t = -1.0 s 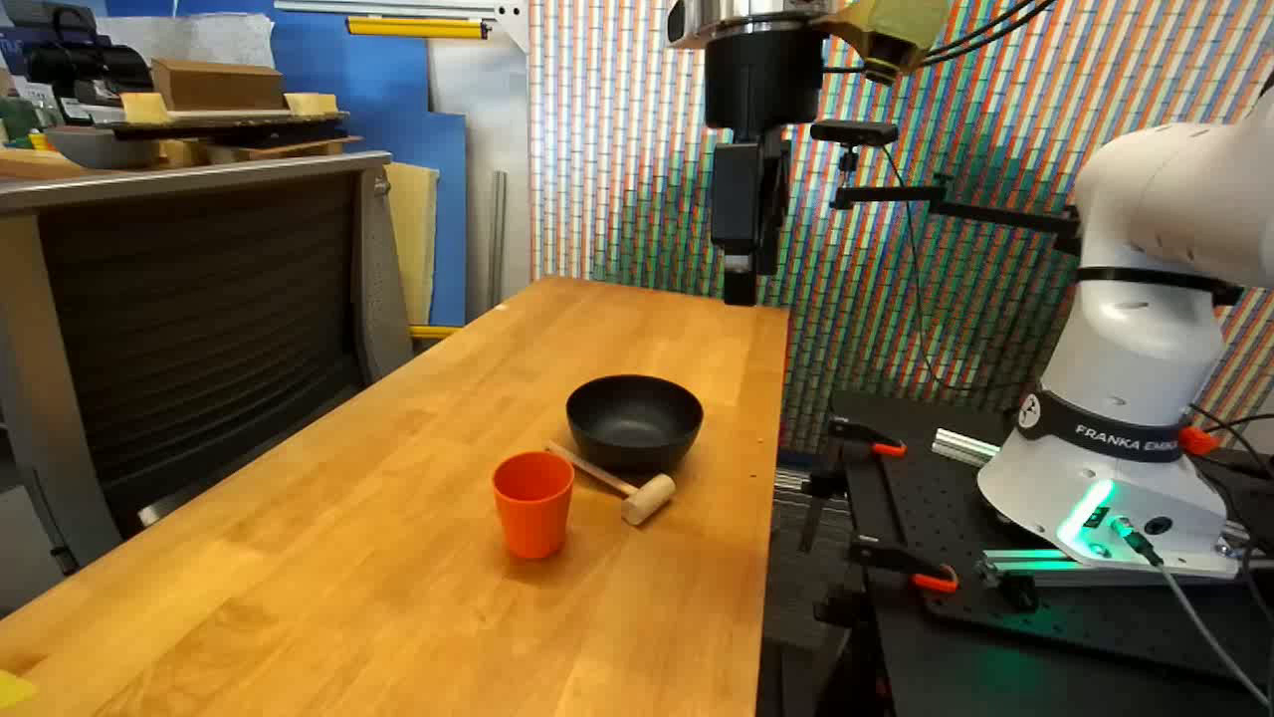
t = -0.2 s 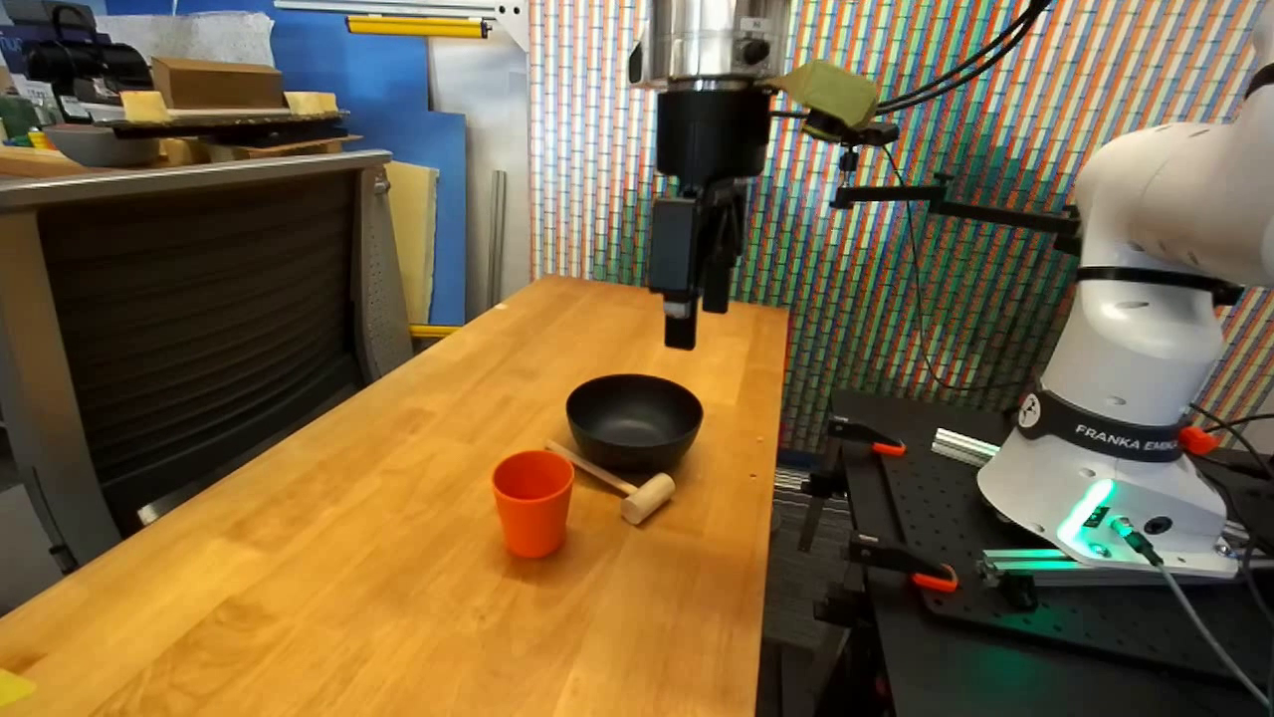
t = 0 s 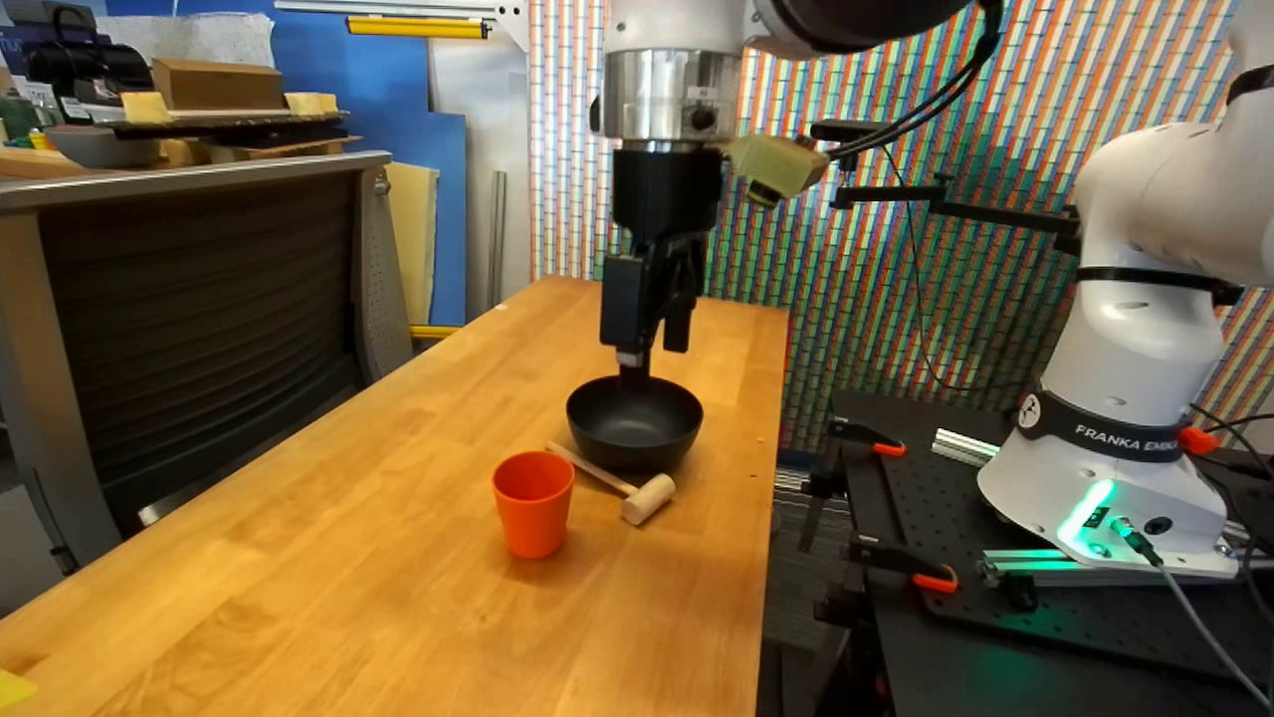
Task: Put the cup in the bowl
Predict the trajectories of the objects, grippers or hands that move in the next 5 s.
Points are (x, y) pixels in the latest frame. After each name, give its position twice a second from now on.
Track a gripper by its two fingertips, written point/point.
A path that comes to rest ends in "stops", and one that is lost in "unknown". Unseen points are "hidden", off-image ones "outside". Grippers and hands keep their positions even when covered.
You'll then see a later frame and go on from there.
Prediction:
orange cup: (534, 504) (534, 504) (534, 504) (534, 504) (534, 516) (522, 413) (570, 404) (632, 422) (623, 438) (620, 447) (626, 453)
black bowl: (635, 424) (635, 424) (635, 424) (635, 424) (635, 424) (635, 424) (637, 423) (639, 422) (646, 446) (645, 455) (639, 457)
wooden mallet: (619, 486) (619, 486) (619, 486) (619, 486) (619, 486) (619, 486) (619, 486) (619, 486) (616, 510) (614, 521) (612, 524)
gripper: (673, 350)/(635, 391) (610, 406)/(567, 458) (583, 426)/(538, 479) (570, 449)/(540, 484) (565, 498)/(560, 503) (540, 411)/(536, 413) (610, 315)/(606, 317) (678, 395)/(674, 397) (651, 437)/(647, 440) (641, 440)/(628, 447) (664, 449)/(622, 478)

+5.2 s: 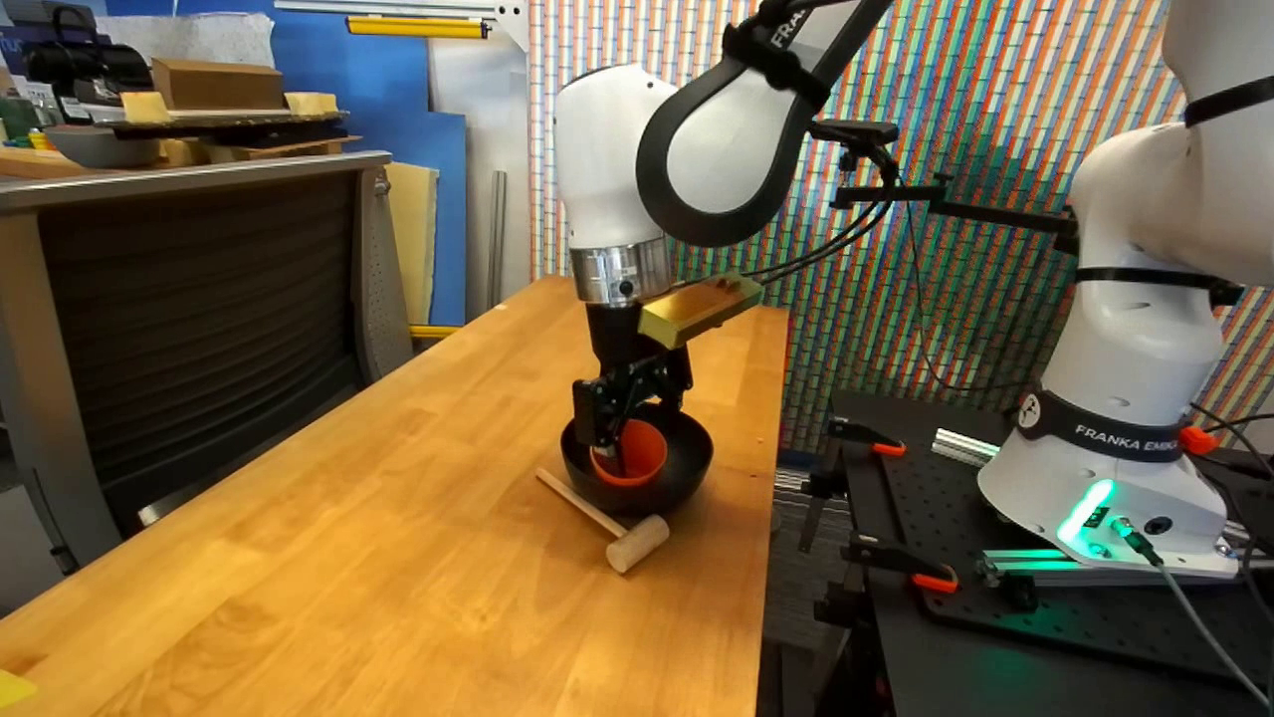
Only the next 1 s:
gripper: (669, 434)/(619, 473) (670, 349)/(625, 388) (723, 240)/(709, 267)

